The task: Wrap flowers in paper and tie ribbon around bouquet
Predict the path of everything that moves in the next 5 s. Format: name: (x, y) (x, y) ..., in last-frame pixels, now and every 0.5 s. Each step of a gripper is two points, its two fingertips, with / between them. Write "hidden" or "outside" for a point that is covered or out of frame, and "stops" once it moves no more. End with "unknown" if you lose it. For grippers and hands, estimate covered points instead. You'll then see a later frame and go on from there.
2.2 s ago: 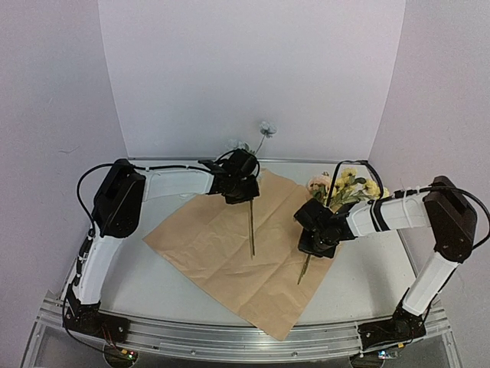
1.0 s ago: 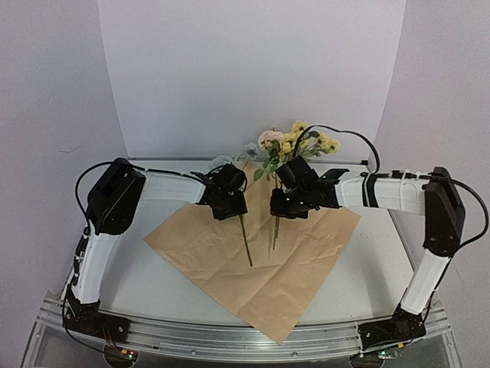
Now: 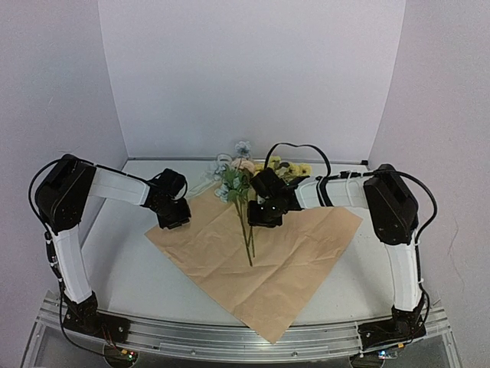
yellow flower stem: (273, 185) (275, 183) (275, 182) (275, 181) (275, 181) (273, 178) (276, 170) (276, 178) (275, 189) (273, 194) (273, 194)
left gripper: (181, 224)/(190, 221) (180, 221)/(189, 218) (180, 220)/(188, 217) (180, 220)/(188, 217) (180, 220)/(188, 217) (180, 220)/(188, 217) (180, 220)/(188, 217) (180, 220)/(188, 217) (181, 220)/(189, 216) (186, 221)/(195, 217) (207, 231)/(214, 227)
right gripper: (251, 224)/(256, 225) (248, 218)/(253, 219) (248, 218)/(253, 219) (248, 216)/(253, 217) (248, 214)/(254, 215) (251, 214)/(258, 215) (256, 204)/(261, 206) (256, 212)/(262, 214) (253, 222)/(259, 223) (254, 232)/(266, 234) (286, 262)/(296, 267)

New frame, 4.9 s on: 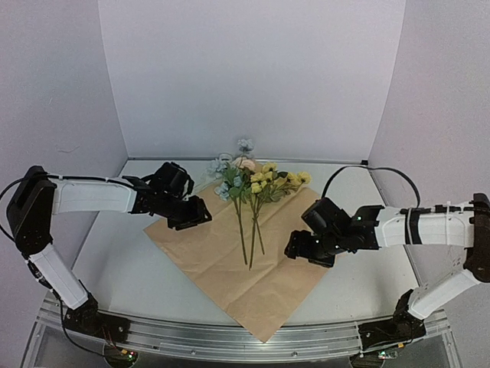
tan and green wrapping paper: (255, 241) (255, 241) (254, 241) (251, 235) (248, 226) stops
left gripper: (204, 222)/(211, 219) (218, 268)/(226, 263) (216, 263)/(224, 258) (214, 255)/(221, 250) (214, 235)/(220, 230) (224, 237)/(230, 233) (228, 238)/(234, 236) (227, 243)/(233, 240) stops
right gripper: (286, 253)/(294, 258) (289, 296)/(302, 303) (279, 301)/(289, 313) (269, 287)/(276, 294) (267, 241)/(270, 246) (271, 225)/(274, 229) (275, 226)/(278, 230) (274, 217)/(278, 229) (275, 208)/(286, 223) (307, 247)/(319, 257) (311, 251)/(321, 260)

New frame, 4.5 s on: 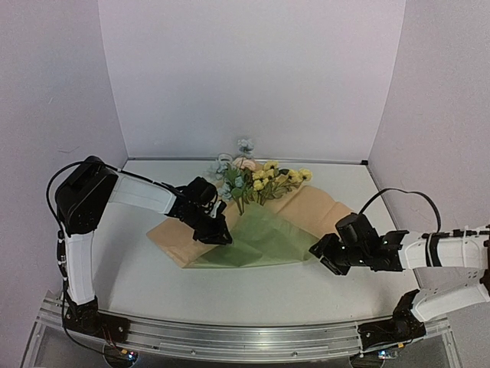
tan and green wrapping paper: (250, 224) (250, 224) (250, 224) (250, 224) (250, 224) (251, 224) (252, 225) (248, 223) (245, 221) (244, 220) (241, 219)
left gripper: (226, 244)/(232, 241) (225, 243)/(232, 241) (226, 241)/(232, 239) (227, 238)/(233, 236) (228, 235)/(234, 232) (240, 238)/(245, 236) (264, 249)/(269, 247) (270, 255)/(275, 252) stops
right gripper: (309, 250)/(321, 260) (311, 251)/(321, 260) (312, 251)/(319, 259) (310, 248)/(316, 257) (309, 246)/(312, 254) (307, 245)/(310, 254) (304, 247)/(309, 257) (299, 247)/(302, 253) (295, 245)/(297, 249) (293, 243)/(295, 247) (287, 240)/(290, 244)

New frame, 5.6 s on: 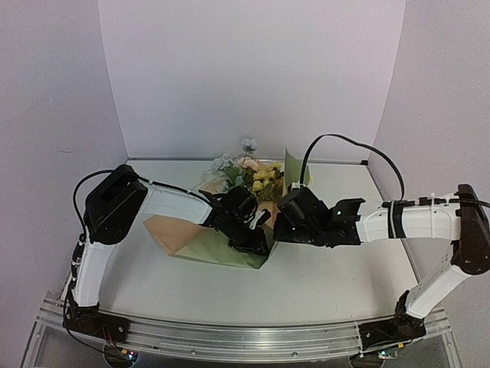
left gripper: (263, 255)/(269, 252) (237, 237)/(244, 235) (218, 254)/(224, 251) (212, 244)/(219, 241) (211, 236)/(218, 233) (215, 228)/(221, 225) (218, 220)/(224, 218) (222, 219)/(227, 216) (226, 222)/(231, 219) (227, 227)/(232, 224) (224, 236)/(228, 233)
right gripper: (274, 237)/(276, 240) (269, 241)/(272, 245) (250, 235)/(252, 238) (234, 246)/(237, 249) (230, 249)/(234, 252) (235, 247)/(239, 251) (239, 245)/(244, 249) (241, 246)/(246, 250) (241, 248)/(247, 253) (244, 245)/(251, 250) (251, 236)/(256, 241)

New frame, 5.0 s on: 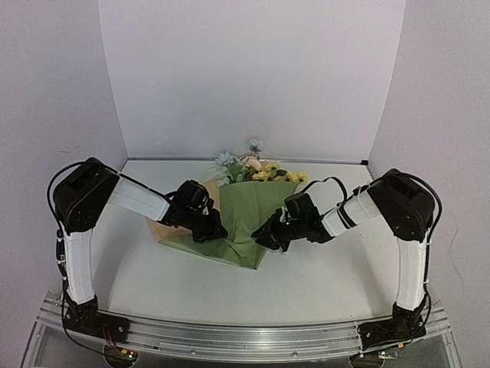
left gripper: (224, 237)/(227, 234) (223, 237)/(227, 234) (221, 237)/(225, 234) (218, 233)/(222, 230) (207, 225)/(212, 221) (173, 251)/(180, 244) (170, 255)/(177, 248) (171, 250)/(176, 245) (172, 246)/(175, 241) (189, 244)/(191, 240) (215, 246)/(217, 243)
right gripper: (251, 235)/(256, 241) (274, 206)/(277, 212) (268, 199)/(272, 205) (244, 209)/(252, 215) (226, 233)/(233, 237) (221, 235)/(228, 239) (220, 240)/(227, 243) (217, 245)/(224, 247) (214, 249)/(221, 251) (216, 251)/(223, 253) (222, 251)/(229, 254)

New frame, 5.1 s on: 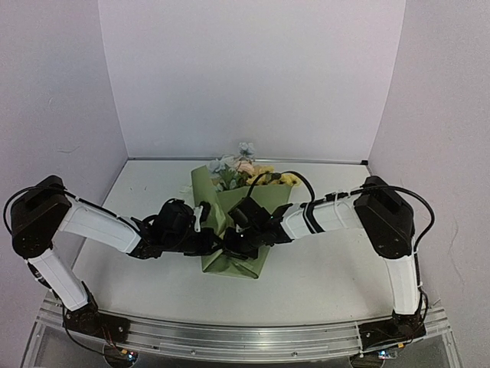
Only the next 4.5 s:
tan and green wrapping paper: (239, 221) (243, 221) (246, 222) stops
left gripper: (220, 247)/(222, 243) (228, 247)/(231, 244) (236, 250)/(239, 247) (244, 253)/(247, 250) (252, 257)/(255, 254) (253, 258)/(256, 255) (253, 259)/(256, 256) (252, 250)/(259, 247) (248, 251)/(254, 248) (244, 259)/(248, 256)
right gripper: (224, 251)/(230, 255) (240, 243)/(247, 247) (251, 243)/(257, 247) (259, 247)/(264, 251) (266, 251)/(272, 255) (273, 231)/(285, 237) (270, 224)/(281, 230) (270, 223)/(278, 228) stops

